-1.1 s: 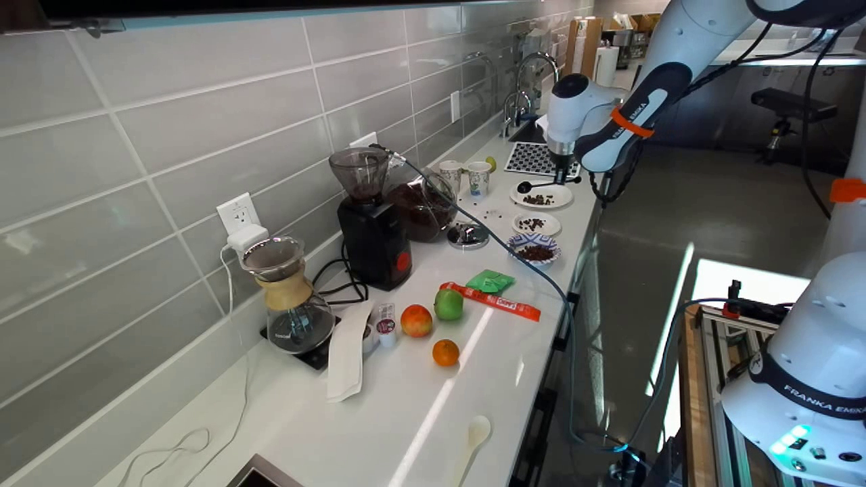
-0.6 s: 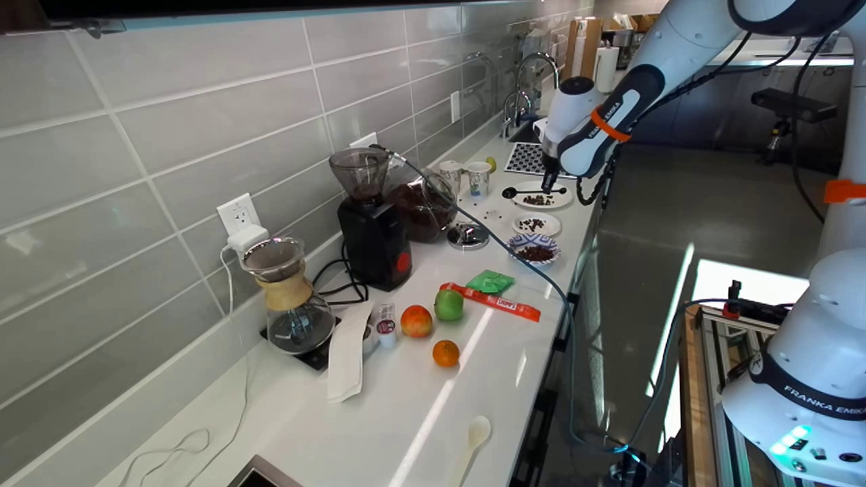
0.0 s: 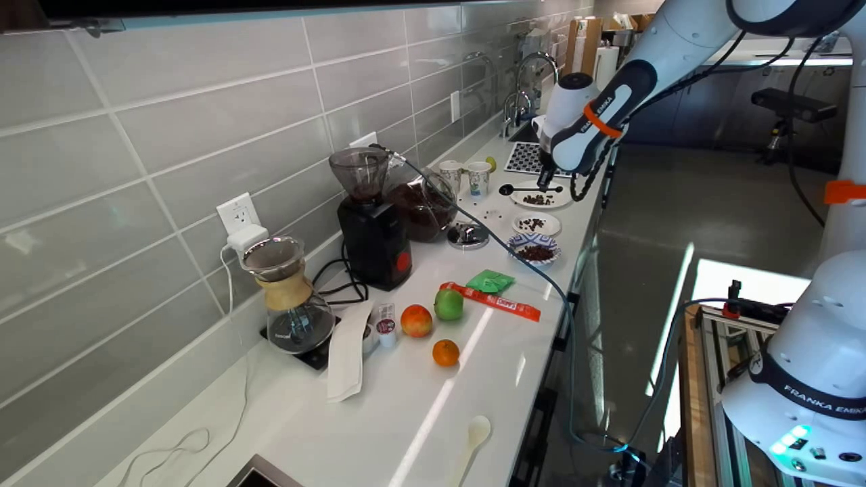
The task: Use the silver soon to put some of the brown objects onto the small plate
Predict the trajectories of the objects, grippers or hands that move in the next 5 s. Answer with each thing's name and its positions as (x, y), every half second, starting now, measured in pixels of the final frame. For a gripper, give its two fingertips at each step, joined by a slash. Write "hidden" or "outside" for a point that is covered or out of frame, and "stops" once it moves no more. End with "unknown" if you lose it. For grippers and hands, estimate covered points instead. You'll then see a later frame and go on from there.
silver spoon: (526, 189) (510, 185) (495, 183) (483, 184) (478, 185) (472, 185) (466, 187) (461, 190) (457, 193) stops
gripper: (544, 189)/(543, 191) (526, 183)/(526, 184) (512, 181)/(512, 182) (501, 183)/(501, 185) (500, 183)/(499, 185) (493, 184)/(492, 185) (482, 187)/(481, 189) (478, 192)/(477, 193) (474, 196)/(473, 198) stops

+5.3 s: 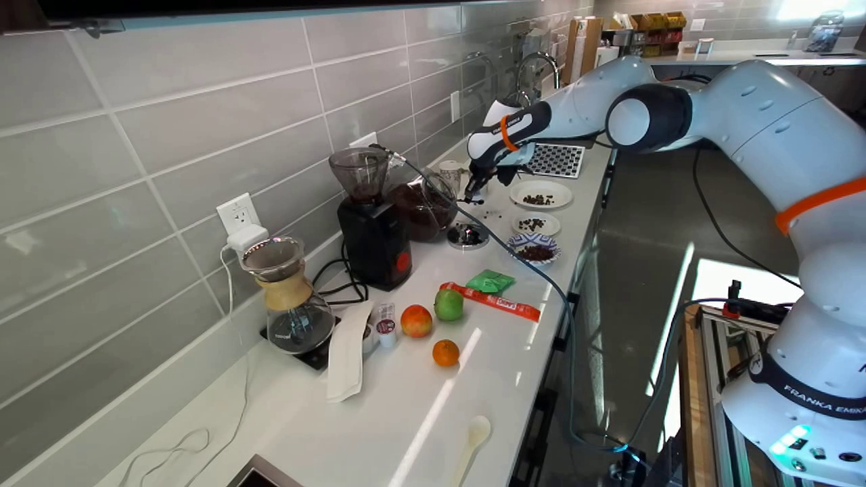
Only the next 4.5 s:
gripper: (469, 201)/(468, 202) (467, 203)/(466, 204) (466, 204)/(466, 205) (465, 206)/(464, 207) (465, 206)/(463, 208) (468, 200)/(460, 209) (470, 189)/(459, 201) (471, 179)/(460, 191) (479, 176)/(468, 188) (495, 177)/(485, 190)

